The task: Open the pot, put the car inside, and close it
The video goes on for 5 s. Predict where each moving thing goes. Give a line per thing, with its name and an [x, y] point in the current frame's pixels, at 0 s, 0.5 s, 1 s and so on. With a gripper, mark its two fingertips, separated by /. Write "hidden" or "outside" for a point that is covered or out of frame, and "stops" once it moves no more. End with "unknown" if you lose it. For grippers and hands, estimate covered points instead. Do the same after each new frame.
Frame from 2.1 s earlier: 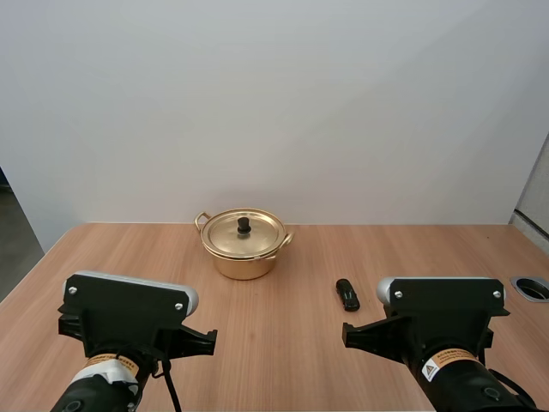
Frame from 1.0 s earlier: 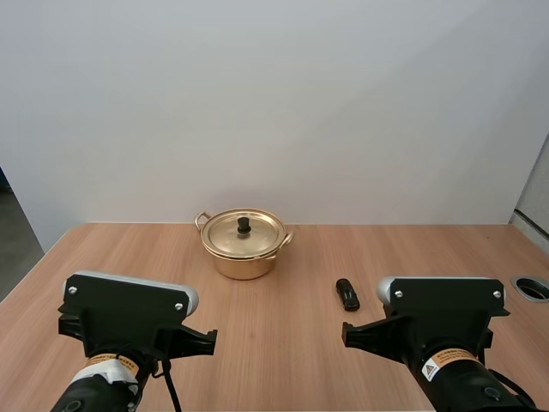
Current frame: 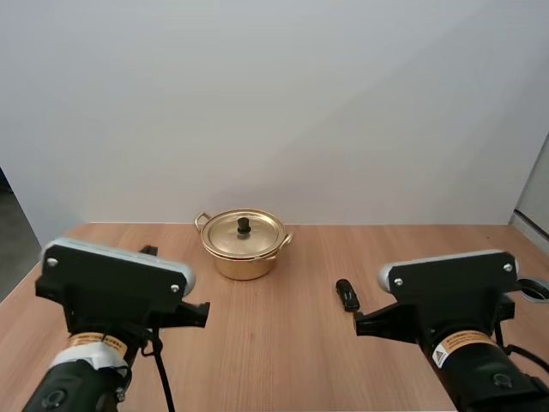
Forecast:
gold pot lid with black knob: [244, 233] [244, 233] [244, 233] [244, 233] [244, 233] [244, 233] [244, 233] [244, 230] [245, 215] [245, 200] [233, 132]
robot's left gripper: [150, 255]/[150, 255] [98, 125]/[98, 125] [154, 71]/[154, 71] [180, 142]/[217, 155] [201, 202]/[229, 211] [205, 198]/[233, 206] [220, 206]/[246, 212] [227, 218]/[251, 223] [245, 223]/[256, 226] [243, 189]/[255, 192] [226, 117]/[240, 120]
robot's right gripper: [408, 282]/[408, 282] [452, 152]/[452, 152] [393, 198]/[393, 198] [357, 214]/[385, 208] [346, 253]/[378, 247] [340, 264]/[370, 258] [338, 274]/[367, 268] [337, 288]/[366, 281] [338, 289]/[365, 282] [339, 302]/[365, 295] [336, 242]/[353, 238]

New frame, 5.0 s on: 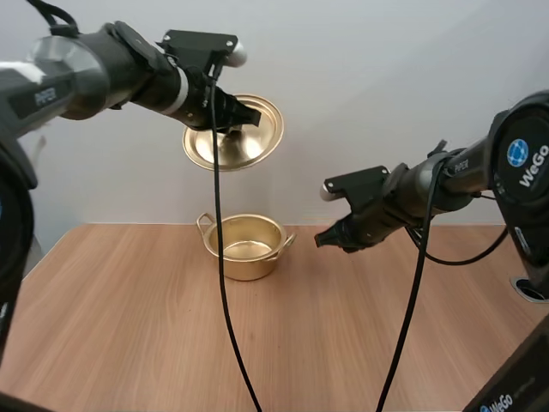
gold pot lid with black knob: [233, 132] [196, 74] [184, 82] [206, 132] [227, 183] [249, 233] stops
black toy car: hidden [246, 191] [240, 248] hidden hidden hidden hidden hidden hidden hidden hidden
robot's left gripper: [226, 117]/[240, 120] [179, 59]/[198, 60] [170, 66]/[189, 66] [210, 145]/[224, 147] [237, 213]/[248, 216] [249, 225]/[260, 229] [233, 164]/[265, 173] [181, 172]/[222, 176] [146, 228]/[197, 232] [137, 287]/[189, 299] [143, 290]/[182, 295]
robot's right gripper: [336, 242]/[353, 238] [242, 205]/[257, 196] [233, 234]/[250, 224] [315, 192]/[315, 192] [373, 179]/[373, 179] [372, 179]/[372, 179] [371, 180]/[371, 180] [368, 157]/[368, 157] [381, 195]/[381, 195] [429, 294]/[429, 294] [385, 299]/[385, 299]

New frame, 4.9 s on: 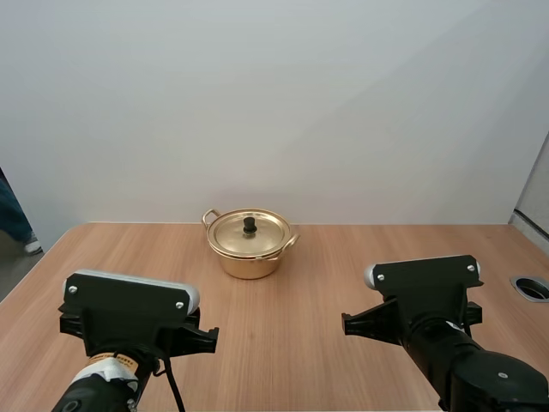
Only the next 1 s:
robot's left gripper: [138, 289]/[189, 296] [162, 293]/[162, 293] [162, 293]/[162, 293]
robot's right gripper: [390, 298]/[390, 298] [390, 290]/[390, 290] [393, 258]/[393, 258]

